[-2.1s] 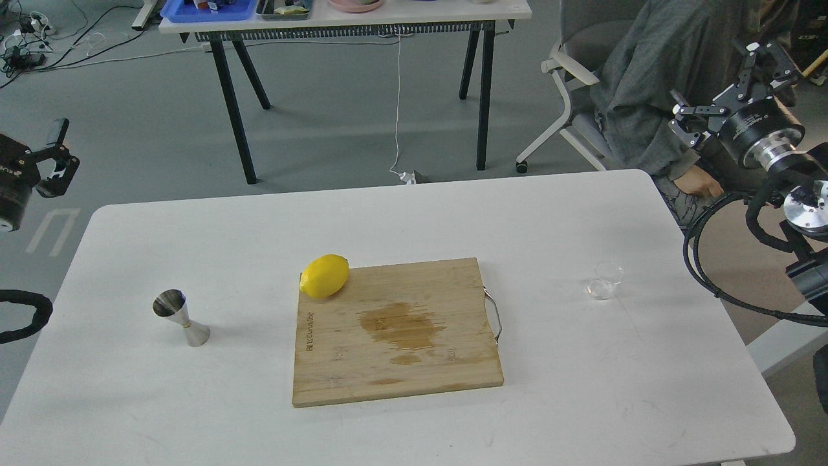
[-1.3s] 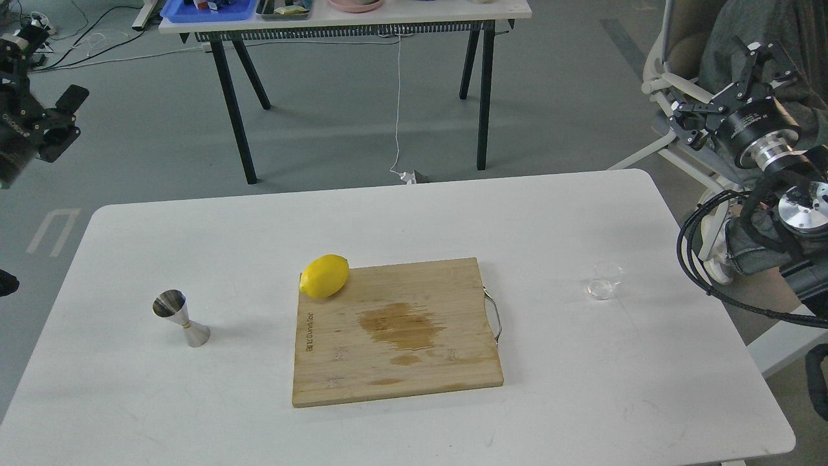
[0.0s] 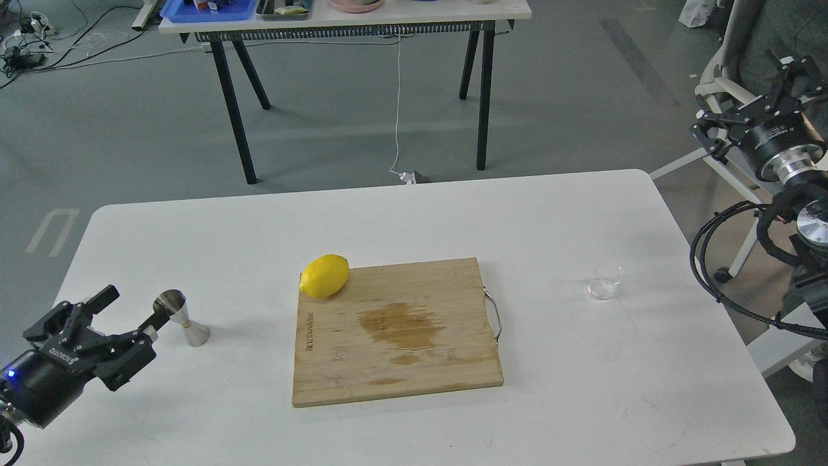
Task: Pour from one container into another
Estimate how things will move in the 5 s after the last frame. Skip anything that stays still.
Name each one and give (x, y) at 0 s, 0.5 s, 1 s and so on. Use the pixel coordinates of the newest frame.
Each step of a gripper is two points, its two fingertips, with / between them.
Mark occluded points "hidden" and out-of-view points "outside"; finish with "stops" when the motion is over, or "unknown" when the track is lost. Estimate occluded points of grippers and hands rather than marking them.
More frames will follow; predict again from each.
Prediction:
steel jigger: (181, 317) (181, 317) (181, 317) (181, 317) (181, 317) (182, 317) (215, 258) (317, 199) (413, 250) (384, 280) (383, 291)
robot's left gripper: (160, 318)/(113, 297) (178, 362)/(132, 352) (206, 353)/(162, 345) (213, 334)/(168, 326) (218, 317)/(179, 312) (195, 310)/(193, 310) (206, 260)/(204, 260) (360, 184)/(358, 183) (444, 263)/(441, 260) (394, 288)/(391, 285) (400, 294)/(387, 284)
robot's right gripper: (758, 62)/(696, 101) (765, 58)/(702, 98) (789, 50)/(723, 91) (805, 46)/(737, 88) (816, 45)/(746, 86) (822, 45)/(752, 87) outside/(758, 76) (822, 12)/(750, 58) (816, 14)/(745, 59) (817, 13)/(745, 58) (811, 19)/(741, 63)

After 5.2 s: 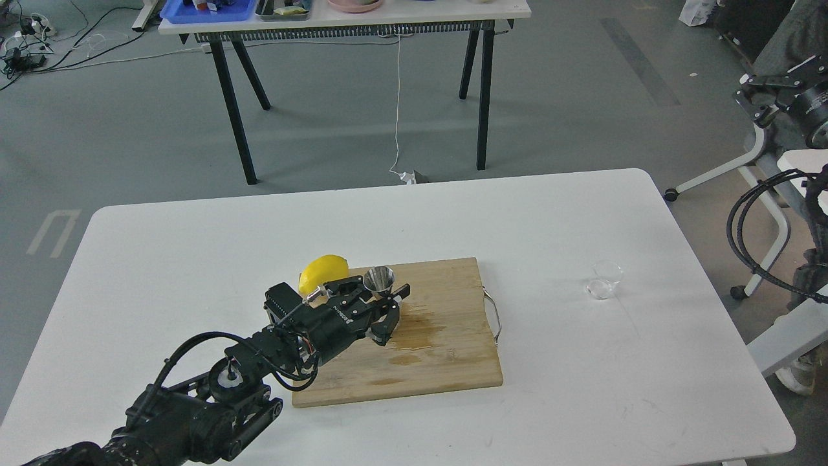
robot's left gripper: (402, 296)/(385, 283) (408, 310)/(377, 285) (409, 312)/(375, 285) (408, 321)/(375, 293) (390, 321)/(356, 294) (377, 333)/(344, 307) (288, 312)/(254, 289) (204, 249)/(178, 257) outside/(76, 68) (37, 21)/(113, 76) (97, 48)/(158, 100)
robot's right gripper: (811, 20)/(741, 65) (809, 26)/(740, 70) (811, 31)/(741, 73) (811, 31)/(742, 73) (811, 33)/(742, 76) (810, 37)/(741, 80) (811, 40)/(742, 82) (804, 66)/(738, 106) (760, 73)/(699, 111) (788, 55)/(714, 72) (781, 210)/(719, 220)

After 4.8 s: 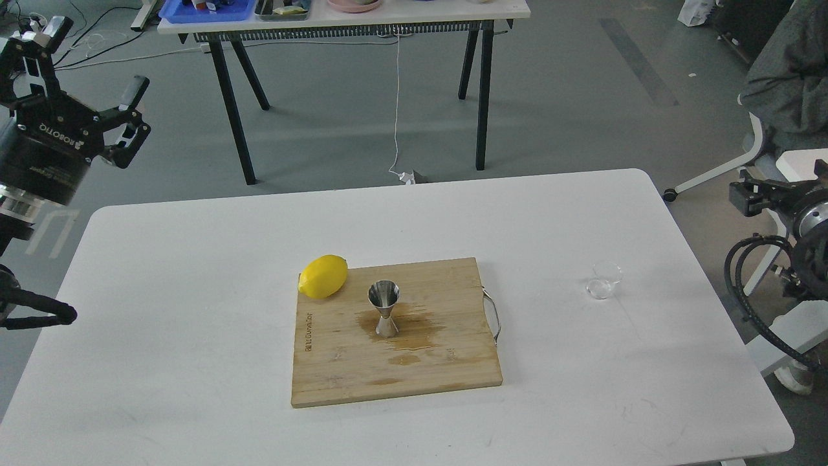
robot's left gripper: (87, 39)/(151, 92) (105, 59)/(164, 109) (106, 65)/(164, 115) (108, 69)/(166, 119) (110, 75)/(166, 124) (107, 77)/(164, 126) (107, 77)/(164, 126) (105, 79)/(161, 128) (104, 79)/(161, 128) (106, 85)/(161, 133) (104, 86)/(160, 135)
robot's right gripper: (805, 164)/(738, 172) (726, 260)/(673, 273) (658, 303)/(613, 319) (635, 285)/(592, 303) (619, 278)/(578, 296) (613, 272)/(579, 287) (609, 277)/(582, 290) (608, 278)/(583, 290) (601, 279)/(578, 291) stops

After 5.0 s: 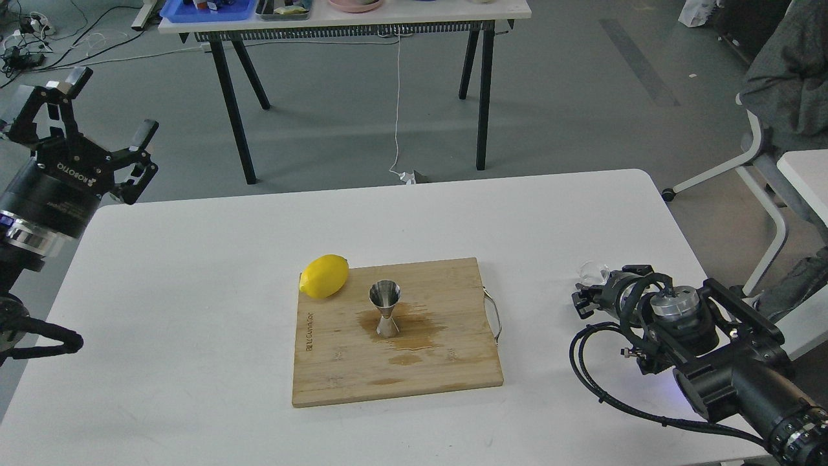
small clear glass cup: (594, 280) (588, 272) (575, 256) (548, 224) (517, 199) (455, 205) (408, 231) (386, 254) stops
robot's left gripper: (104, 86)/(160, 135) (104, 87)/(160, 135) (104, 87)/(160, 136) (105, 94)/(159, 142) (120, 108)/(170, 155) (132, 112)/(182, 158) (139, 116)/(187, 162) (139, 117)/(187, 163) (142, 123)/(189, 169) stops
robot's right gripper: (597, 279)/(577, 290) (592, 275)/(574, 285) (577, 256)/(560, 267) (546, 222)/(531, 239) (520, 188)/(509, 208) (459, 185)/(457, 209) (400, 218)/(404, 240) (383, 238)/(390, 259) (382, 238)/(392, 257) (378, 228)/(390, 246) (375, 229)/(389, 245)

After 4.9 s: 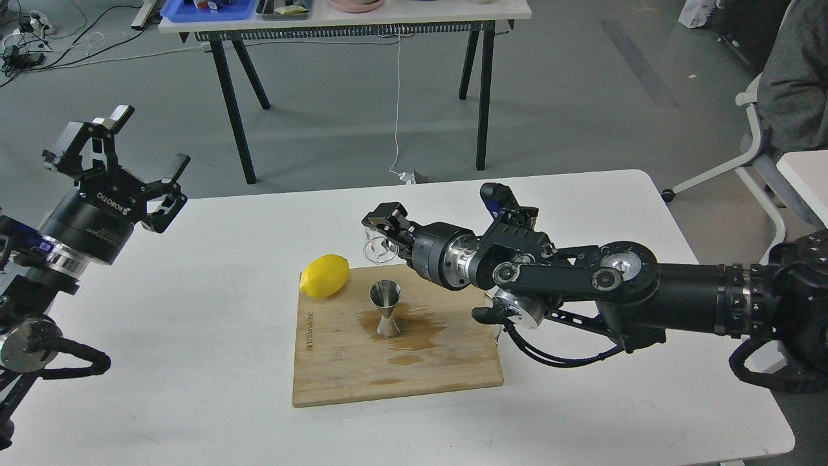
small clear glass cup: (382, 247) (384, 254) (384, 255) (383, 254) (378, 247) (377, 245) (423, 214) (511, 161) (619, 208) (628, 243) (617, 263)
robot's right gripper: (375, 226)/(389, 242) (374, 234)/(389, 247) (376, 237)/(392, 249) (373, 240)/(391, 249) (369, 238)/(387, 244) (368, 236)/(387, 241) (376, 211)/(384, 231) (497, 153)/(479, 169) (615, 211)/(595, 211) (623, 251)/(603, 251) (625, 268)/(604, 268)

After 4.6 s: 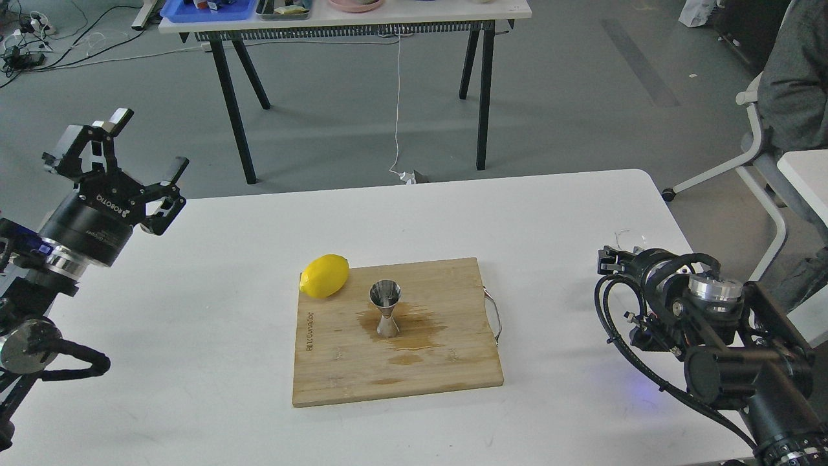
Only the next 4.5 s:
small clear glass cup: (630, 249) (615, 266) (603, 280) (601, 284) stops
robot's right gripper: (624, 255)/(604, 254) (618, 271)/(598, 271) (602, 283)/(575, 283) (607, 282)/(576, 282) (620, 290)/(573, 289) (613, 277)/(566, 278) (644, 204)/(592, 213) (659, 55)/(606, 101) (713, 111)/(660, 151) (721, 115)/(670, 154)

